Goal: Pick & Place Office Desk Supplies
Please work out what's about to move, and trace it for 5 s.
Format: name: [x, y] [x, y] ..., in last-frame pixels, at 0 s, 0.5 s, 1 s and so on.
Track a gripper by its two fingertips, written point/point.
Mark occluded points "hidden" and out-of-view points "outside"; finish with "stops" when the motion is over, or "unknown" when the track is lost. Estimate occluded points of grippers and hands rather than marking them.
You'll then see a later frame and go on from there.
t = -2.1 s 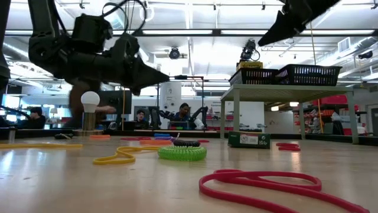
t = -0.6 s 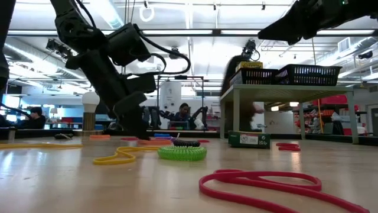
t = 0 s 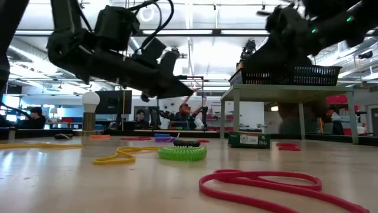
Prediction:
orange rubber band: [190, 99] [211, 101] [210, 100] [210, 79] [248, 51] [273, 37] hidden hidden hidden hidden hidden
robot's left gripper: [192, 92]/[192, 92] [206, 93]/[206, 93] [205, 92]/[205, 92] [190, 97]/[193, 96] [169, 74]/[170, 71] [172, 69]/[173, 65] [173, 71]/[173, 67] [172, 73]/[173, 68] [172, 74]/[173, 69] [171, 76]/[173, 72] [176, 84]/[178, 81]
robot's right gripper: [243, 65]/[243, 71] [220, 86]/[222, 94] [207, 88]/[207, 90] [211, 74]/[211, 74] [250, 45]/[250, 45] [280, 40]/[280, 40] [282, 72]/[283, 72] [283, 73]/[293, 70] [284, 59]/[289, 59] [278, 43]/[278, 44] [265, 34]/[265, 34]

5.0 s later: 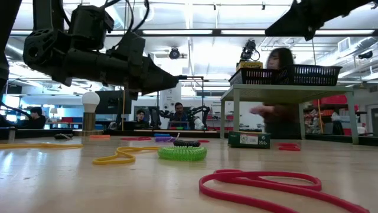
black spiral hair tie: [187, 144] [187, 144] [187, 144] [187, 144] [186, 144] [187, 142] [200, 130] [209, 118] [212, 113] [213, 112] [217, 102]
robot's left gripper: [176, 84]/[178, 81] [162, 136]/[160, 134] [166, 132]/[158, 136] [175, 130]/[165, 134] [182, 138]/[172, 145] [176, 144]/[175, 144] [194, 117]/[194, 117] [203, 108]/[203, 108] [207, 104]/[207, 104] [208, 105]/[207, 104] [185, 107]/[183, 105]
robot's right gripper: [265, 34]/[265, 34] [266, 36]/[266, 37] [267, 36]/[267, 36] [267, 36]/[267, 36] [267, 37]/[267, 37] [267, 37]/[267, 38] [258, 73]/[257, 74] [238, 92]/[237, 92] [217, 110]/[217, 106] [216, 108]/[216, 107] [217, 105]/[217, 104]

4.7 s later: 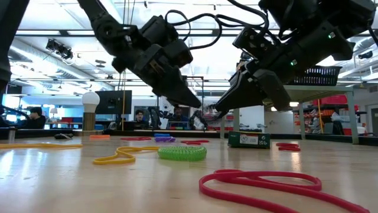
black spiral hair tie: [214, 112] [219, 96] [263, 36] [297, 51] [302, 63] hidden hidden hidden hidden hidden hidden
robot's left gripper: [199, 105]/[198, 103] [179, 105]/[179, 104] [169, 85]/[169, 84] [174, 79]/[174, 78] [174, 79]/[174, 78] [174, 78]/[174, 77] [175, 77]/[175, 76] [179, 65]/[179, 65] [189, 64]/[189, 64] [150, 102]/[151, 102] [142, 132]/[146, 132]
robot's right gripper: [216, 108]/[216, 107] [222, 87]/[222, 87] [266, 27]/[267, 28] [310, 52]/[311, 52] [295, 63]/[296, 63] [291, 63]/[297, 62] [279, 45]/[279, 45] [272, 39]/[272, 40] [266, 51]/[266, 51] stops

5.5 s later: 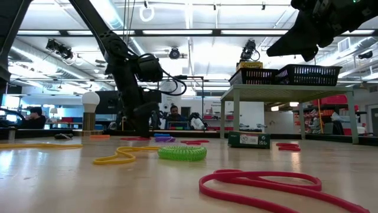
red rubber band: [136, 139] [156, 121] [176, 103] [186, 104] [184, 122] [188, 124] [197, 122] [210, 123] [218, 63] hidden [298, 43]
robot's left gripper: [142, 139]/[144, 140] [145, 122]/[145, 122] [172, 89]/[172, 89] [188, 90]/[188, 89] [196, 106]/[196, 106] [201, 104]/[201, 104] [193, 109]/[194, 105] [174, 113]/[175, 111] [167, 74]/[167, 74] [169, 71]/[169, 70] [169, 72]/[169, 71]
robot's right gripper: [267, 53]/[267, 54] [267, 53]/[267, 54] [265, 57]/[265, 57] [231, 56]/[230, 57] [202, 89]/[202, 86] [200, 101]/[199, 98] [201, 100]/[201, 100] [201, 98]/[201, 98] [216, 42]/[216, 42] [269, 1]/[269, 1] [286, 26]/[286, 26]

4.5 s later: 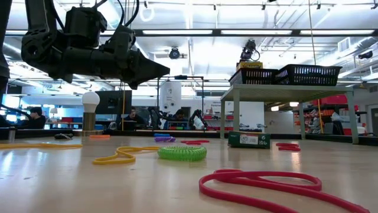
red rubber band: hidden [298, 43] [283, 64] hidden hidden hidden hidden hidden hidden hidden hidden
robot's left gripper: [169, 71]/[169, 70] [169, 72]/[169, 71] [169, 72]/[169, 72] [169, 72]/[169, 72] [169, 72]/[169, 72] [169, 73]/[169, 73] [169, 73]/[169, 73] [169, 73]/[169, 73] [169, 76]/[169, 76] [173, 77]/[173, 76] [162, 102]/[162, 102]
robot's right gripper: [269, 1]/[269, 1] [286, 26]/[286, 26] [278, 57]/[278, 57] [277, 69]/[282, 68] [280, 73]/[291, 72] [268, 68]/[281, 69] [270, 75]/[284, 74] [270, 71]/[283, 63] [281, 63]/[289, 54] [288, 59]/[288, 60] [267, 81]/[267, 81]

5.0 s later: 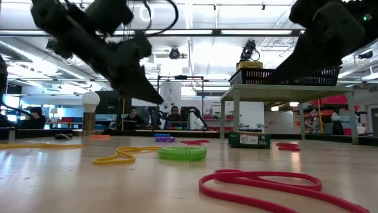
yellow rubber band: [38, 146] [38, 146] [38, 146] [53, 128] [99, 112] [152, 99] [175, 98] [185, 92] [185, 97] [198, 96] [248, 47]
robot's left gripper: [162, 102]/[162, 102] [64, 120]/[60, 118] [48, 141]/[42, 144] [73, 122]/[73, 122] [133, 83]/[133, 83] [155, 79]/[155, 79] [174, 76]/[174, 76] [183, 74]/[183, 74] [183, 73]/[182, 72] [141, 74]/[141, 71] [135, 71]/[136, 69]
robot's right gripper: [267, 81]/[267, 81] [268, 88]/[268, 89] [261, 89]/[261, 89] [259, 85]/[259, 86] [256, 85]/[256, 85] [241, 81]/[242, 82] [218, 67]/[223, 77] [181, 85]/[189, 93] [173, 86]/[173, 86] [183, 87]/[184, 87] [244, 25]/[244, 26]

